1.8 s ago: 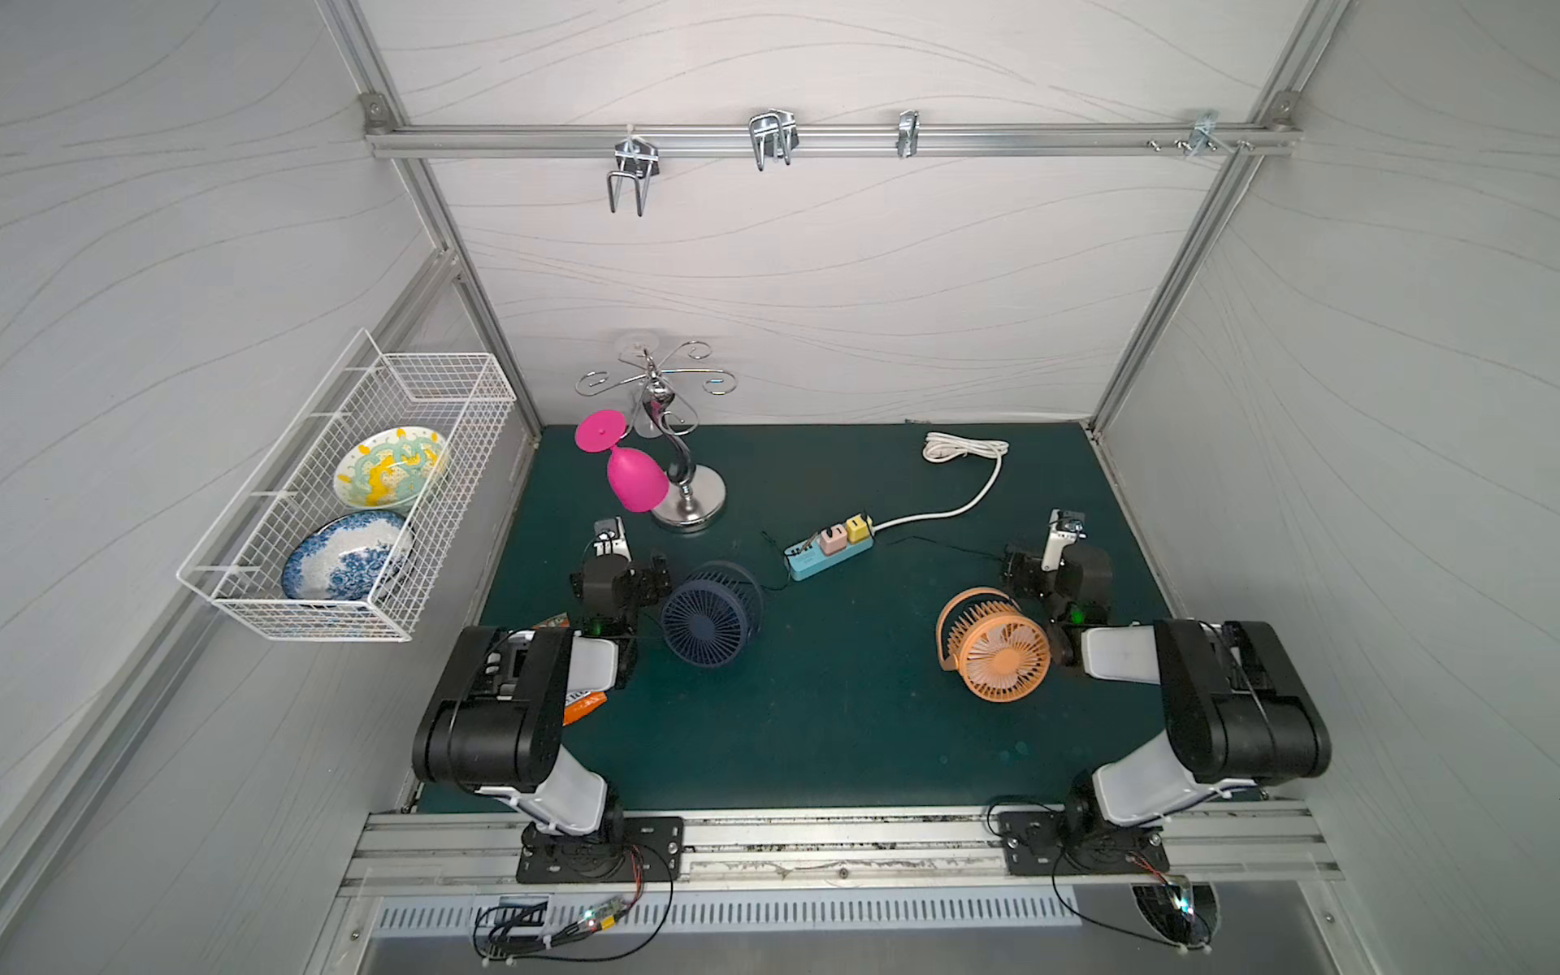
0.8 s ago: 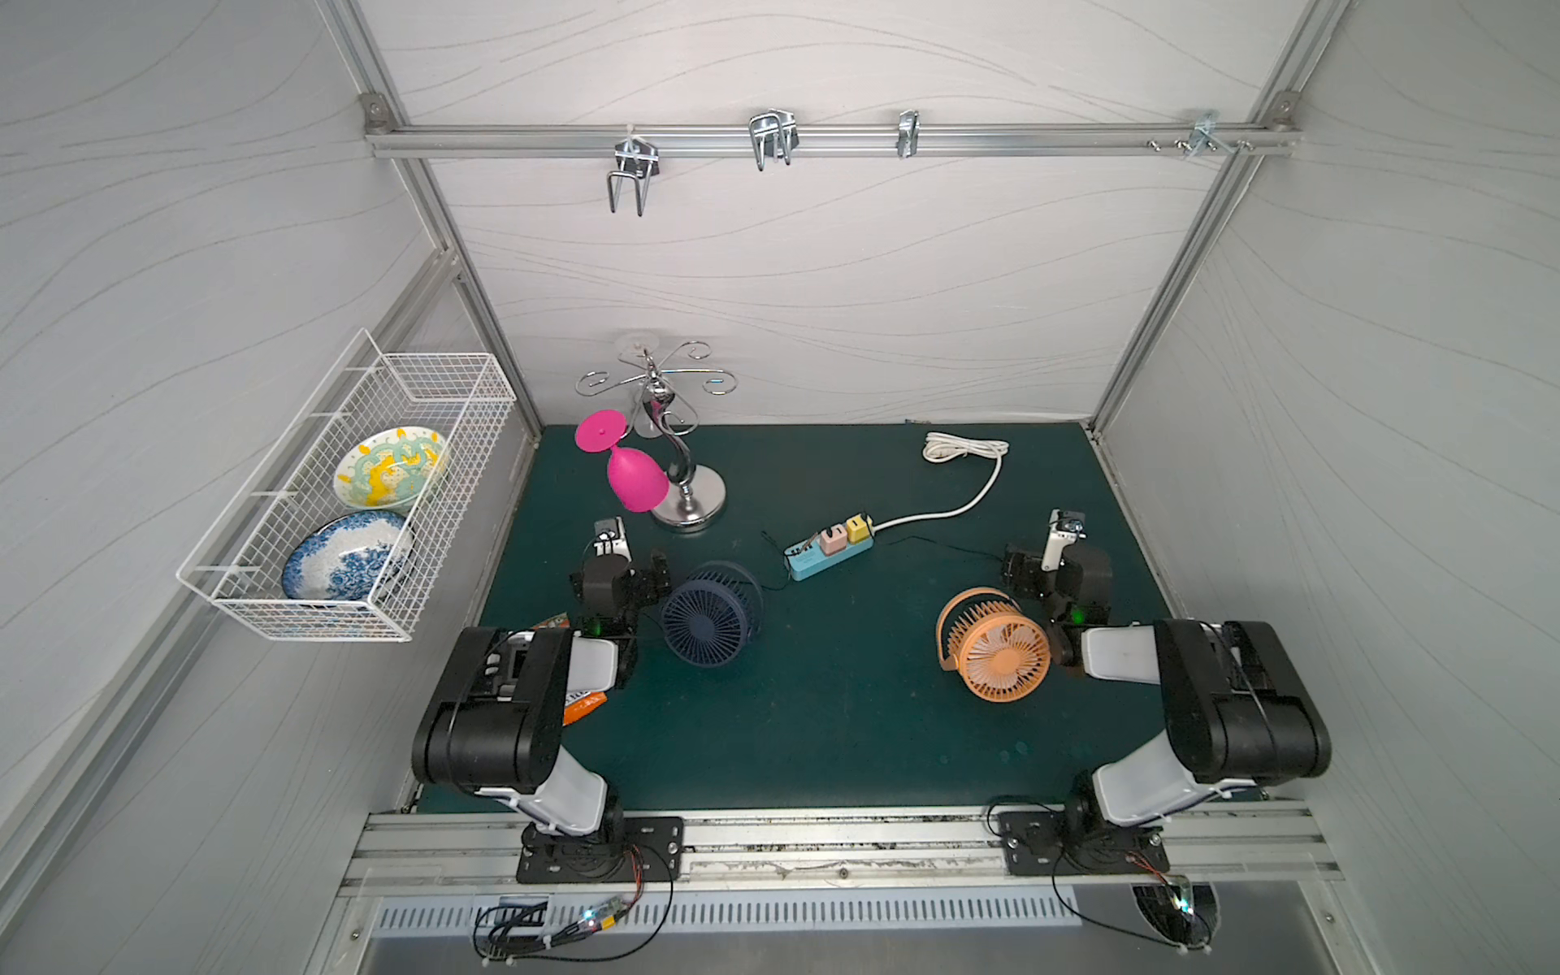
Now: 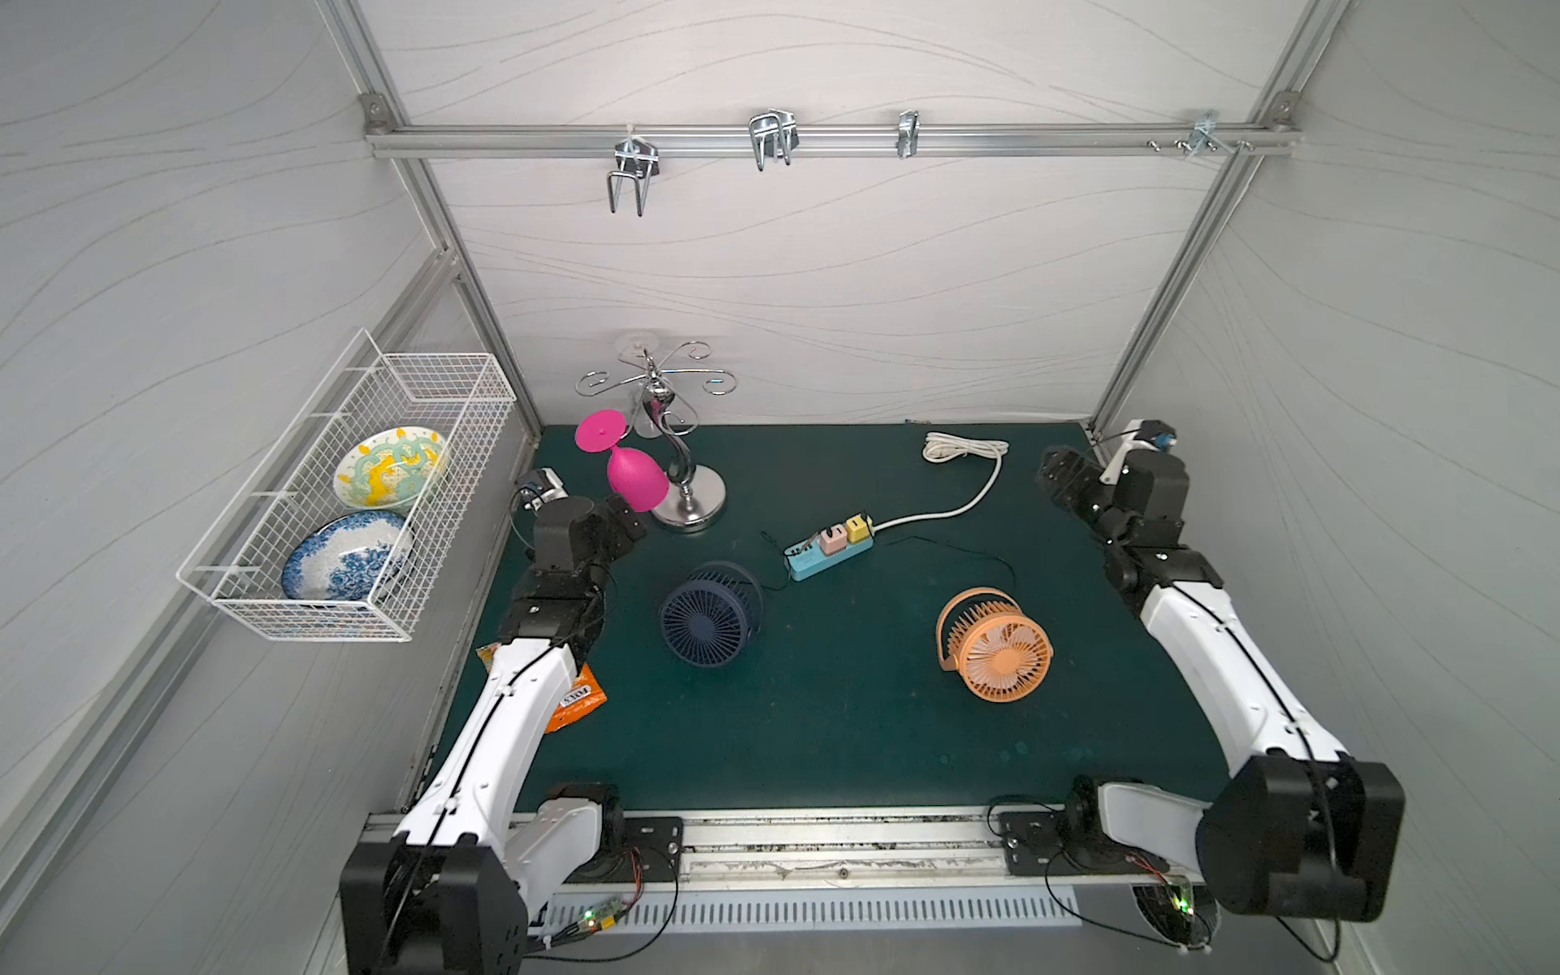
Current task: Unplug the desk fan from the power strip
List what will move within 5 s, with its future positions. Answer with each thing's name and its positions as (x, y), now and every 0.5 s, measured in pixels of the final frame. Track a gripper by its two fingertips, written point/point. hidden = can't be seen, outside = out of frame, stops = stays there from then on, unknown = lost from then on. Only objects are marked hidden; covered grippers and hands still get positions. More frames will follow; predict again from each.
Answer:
left gripper: (583, 522)/(641, 514) (719, 524)/(736, 556) (785, 487)/(792, 524) (781, 487)/(787, 521) (790, 506)/(789, 537) (808, 530)/(801, 563) (819, 539)/(811, 573) (820, 535)/(811, 568) (821, 531)/(810, 564) (821, 532)/(812, 564) (821, 540)/(819, 574)
right gripper: (1048, 458)/(1063, 490) (997, 468)/(1014, 505) (960, 497)/(963, 539) (953, 516)/(947, 553) (943, 528)/(936, 561) (933, 534)/(929, 565) (929, 537)/(926, 569) (929, 539)/(926, 570) (929, 540)/(926, 572) (925, 537)/(929, 569) (914, 525)/(935, 561)

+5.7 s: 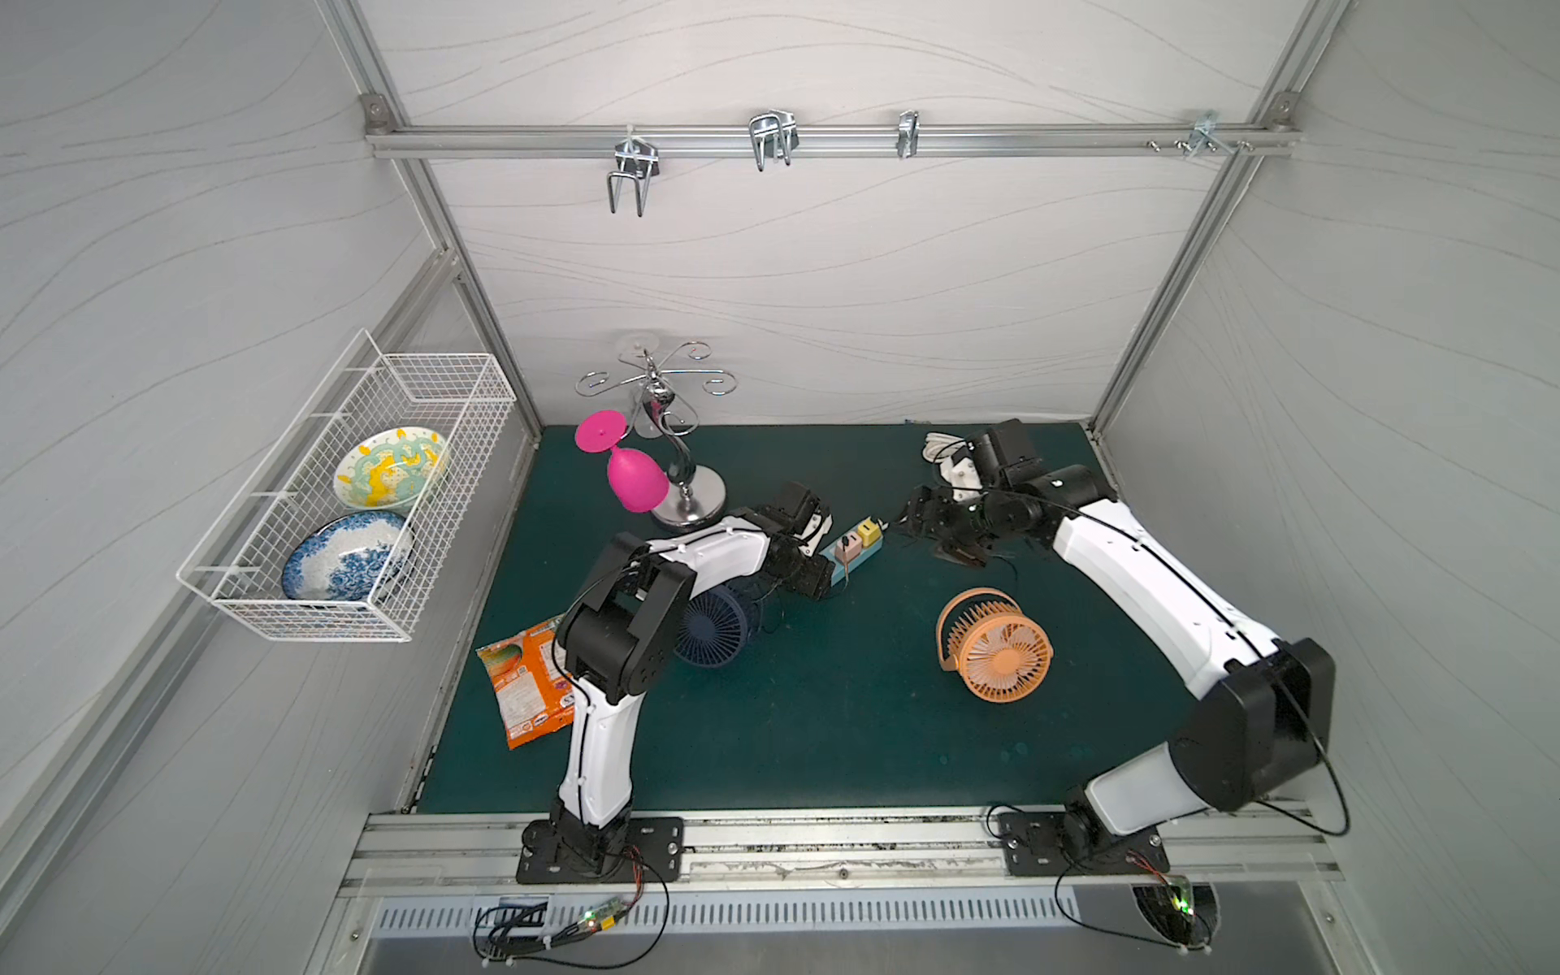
right gripper: (899, 509)/(943, 548) (873, 499)/(917, 543) (860, 504)/(901, 548) (859, 509)/(898, 554) (860, 509)/(899, 555) (862, 501)/(899, 546) (864, 496)/(899, 541) stops

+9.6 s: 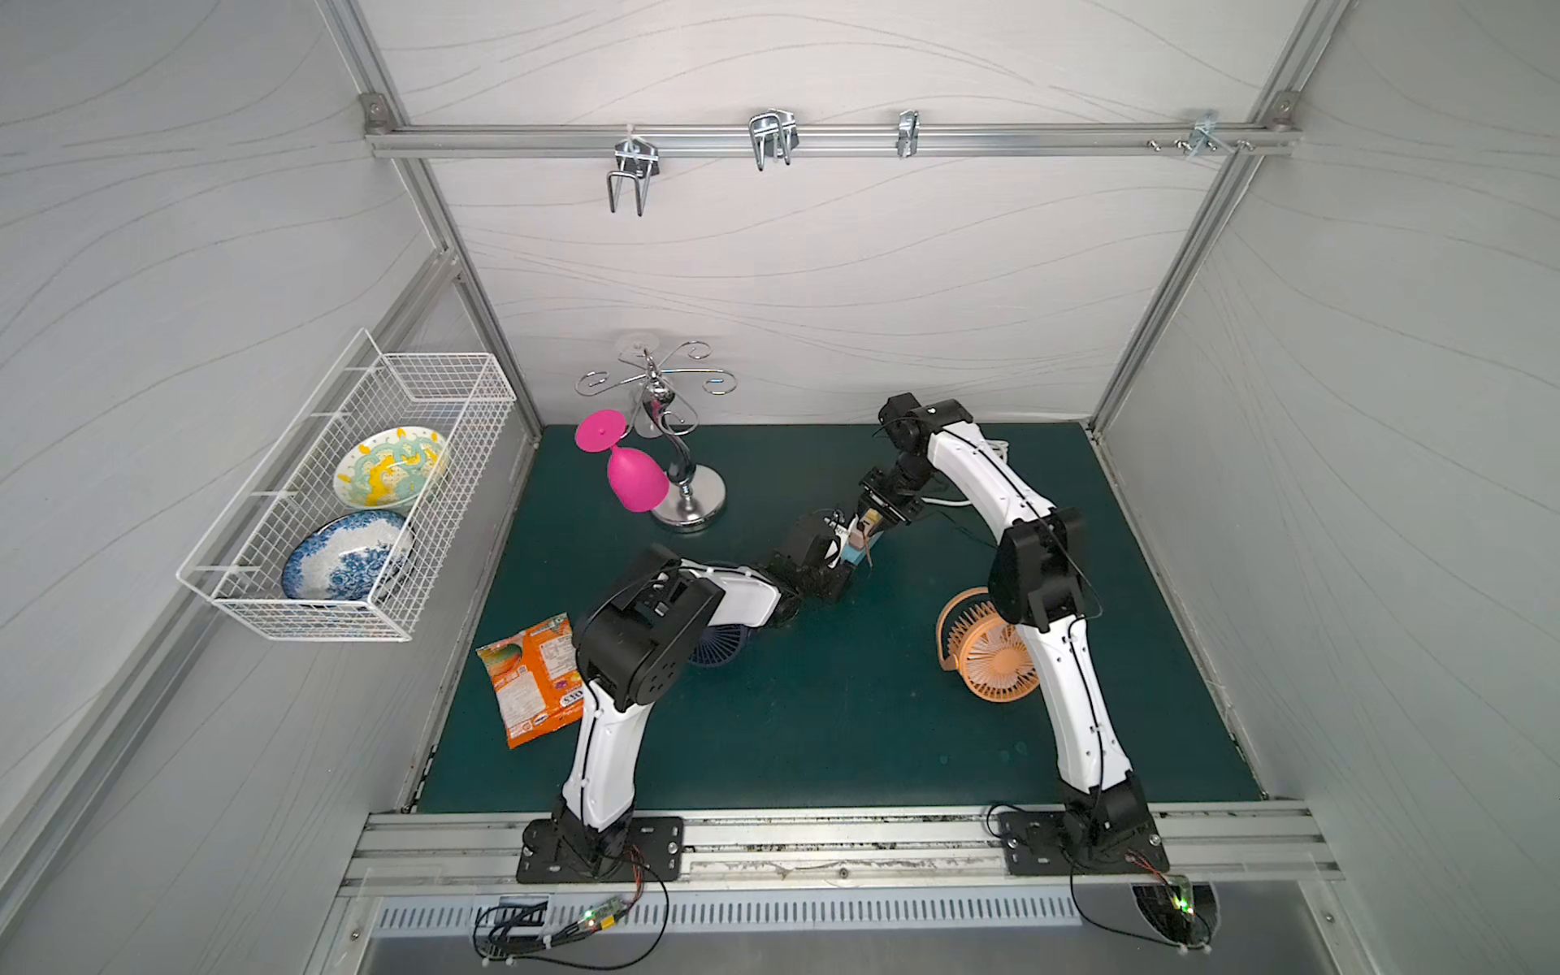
pink plug adapter: (860, 529) (861, 529) (865, 529) (865, 529) (867, 529) (868, 529) (868, 529) (869, 527) (870, 525) (877, 508) (888, 513)

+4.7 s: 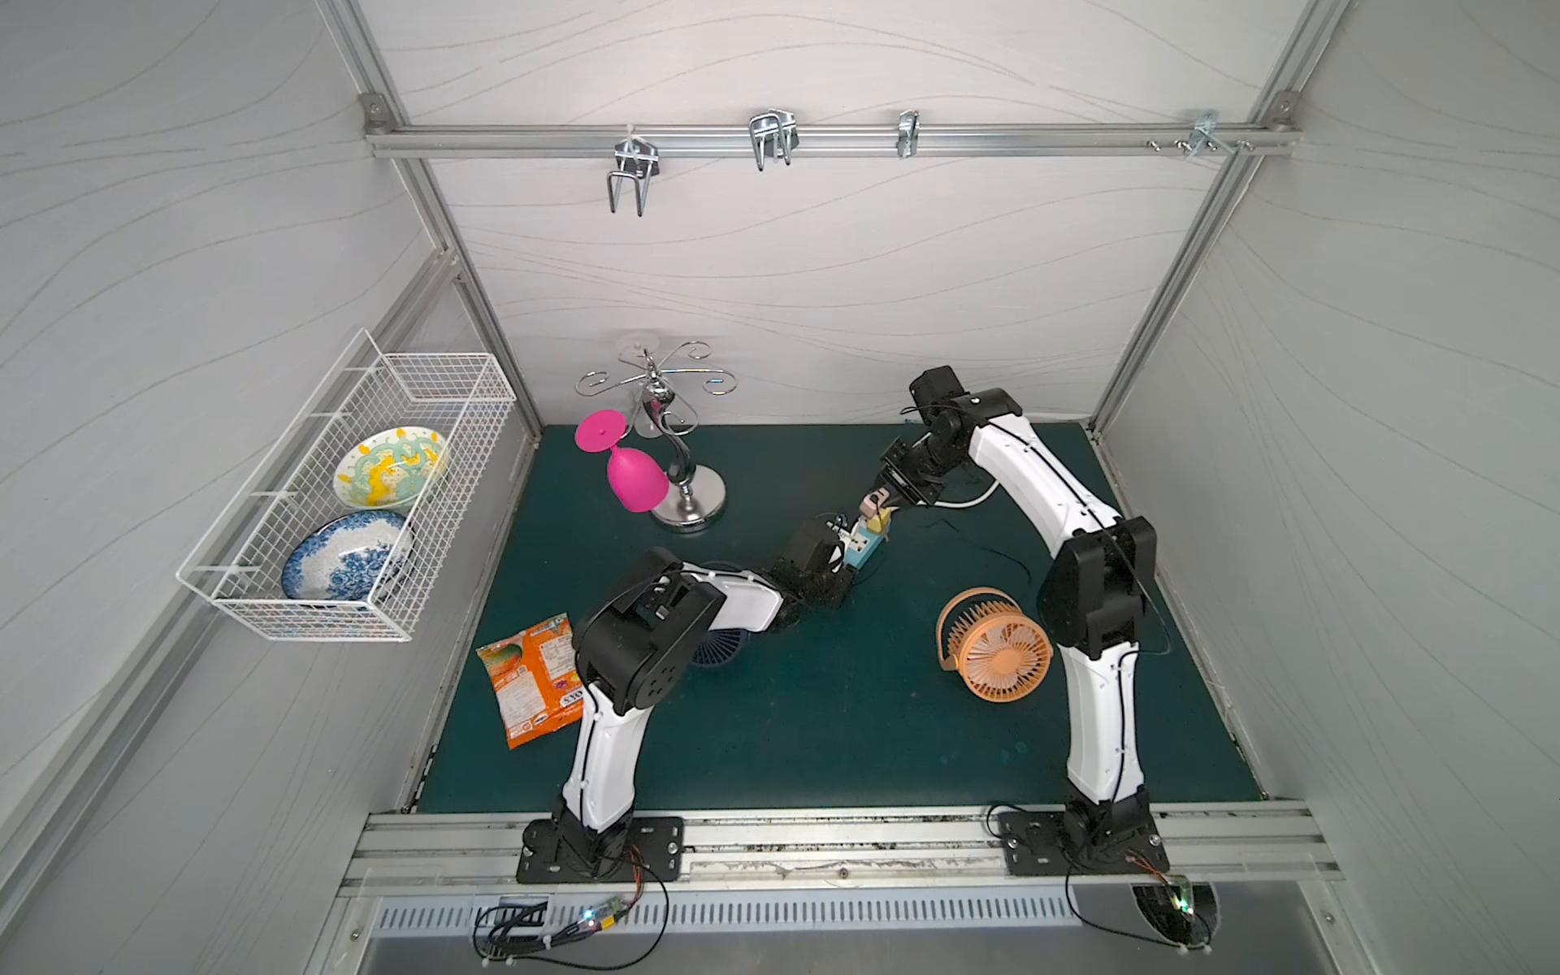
pink plug adapter: (882, 497) (892, 524) (899, 551) (863, 595) (824, 653) (844, 647) stops
left gripper: (838, 548)/(860, 570) (836, 548)/(856, 573) (831, 536)/(843, 578) (817, 526)/(817, 570) (802, 526)/(799, 570) (810, 537)/(806, 578) (823, 542)/(826, 580) (834, 546)/(848, 580) stops
right gripper: (875, 487)/(895, 505) (887, 512)/(904, 531) (895, 541)/(912, 558) (860, 583)/(875, 602) (821, 641)/(838, 658) (870, 568)/(914, 607) (881, 522)/(925, 568) (877, 487)/(919, 536) (870, 483)/(909, 529) (862, 483)/(899, 523) (860, 490)/(893, 524)

